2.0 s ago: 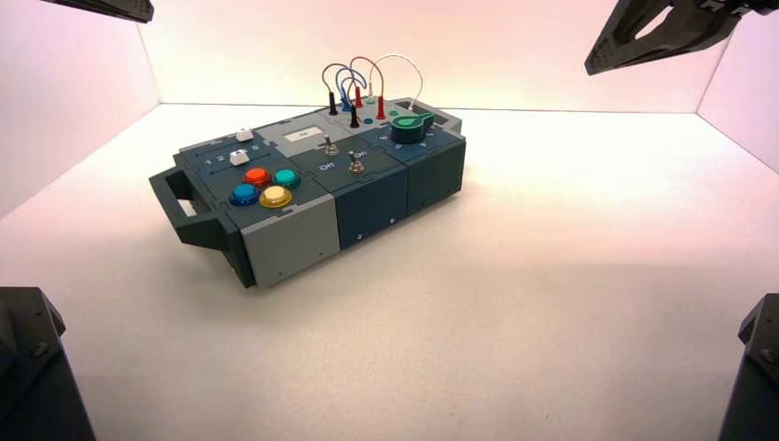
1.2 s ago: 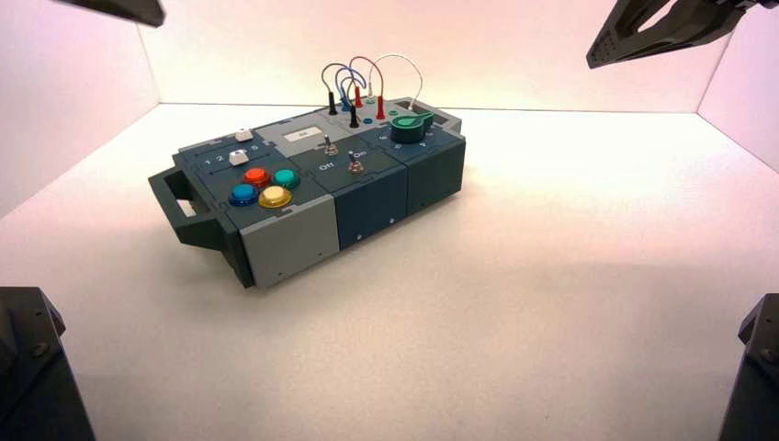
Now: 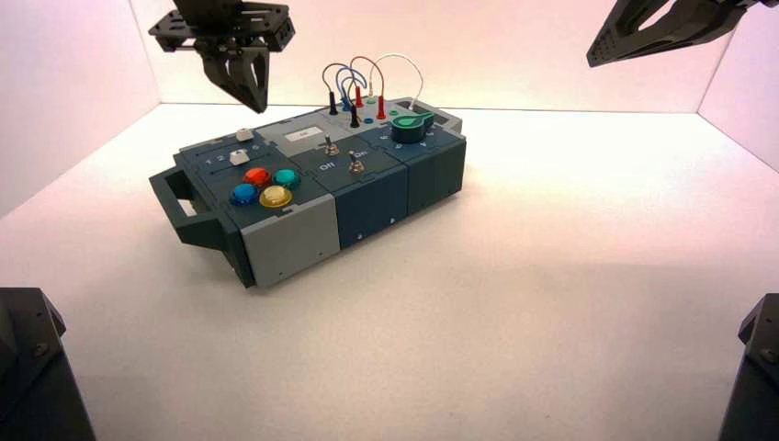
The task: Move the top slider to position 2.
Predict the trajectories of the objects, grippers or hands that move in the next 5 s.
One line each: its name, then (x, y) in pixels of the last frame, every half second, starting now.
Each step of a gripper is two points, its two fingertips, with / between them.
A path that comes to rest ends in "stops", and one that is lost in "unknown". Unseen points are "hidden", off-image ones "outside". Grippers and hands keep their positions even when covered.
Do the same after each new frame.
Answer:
robot's left gripper: (258, 99)/(258, 99) (270, 112)/(270, 112) (265, 110)/(265, 110) (258, 125)/(258, 125) (249, 126)/(249, 126) (247, 129)/(247, 129) (242, 126)/(242, 126) (237, 128)/(237, 128) (237, 128)/(237, 128) (260, 118)/(260, 118) (253, 122)/(253, 122)

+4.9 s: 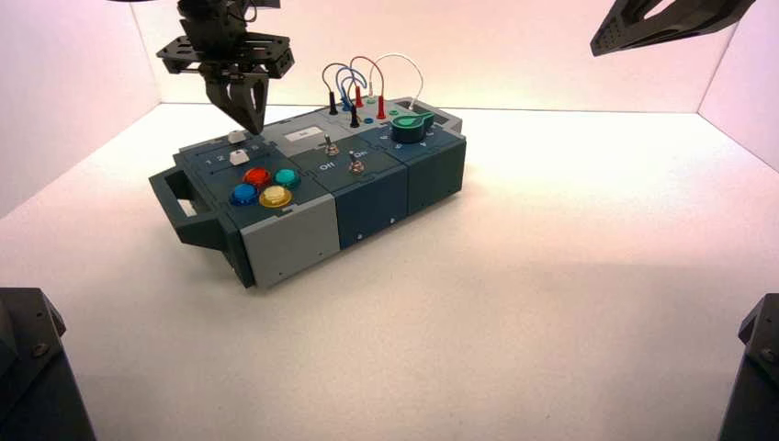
white slider knob: (236, 136) (236, 136) (234, 137) (231, 138) (228, 139) (221, 141) (216, 142) stops
robot's left gripper: (256, 123)/(256, 123) (251, 119)/(251, 119) (248, 123)/(248, 123) (240, 134)/(240, 134) (238, 136)/(238, 136) (230, 137)/(230, 137) (226, 139)/(226, 139) (225, 139)/(225, 139) (232, 136)/(232, 136) (242, 133)/(242, 133) (219, 106)/(219, 106)

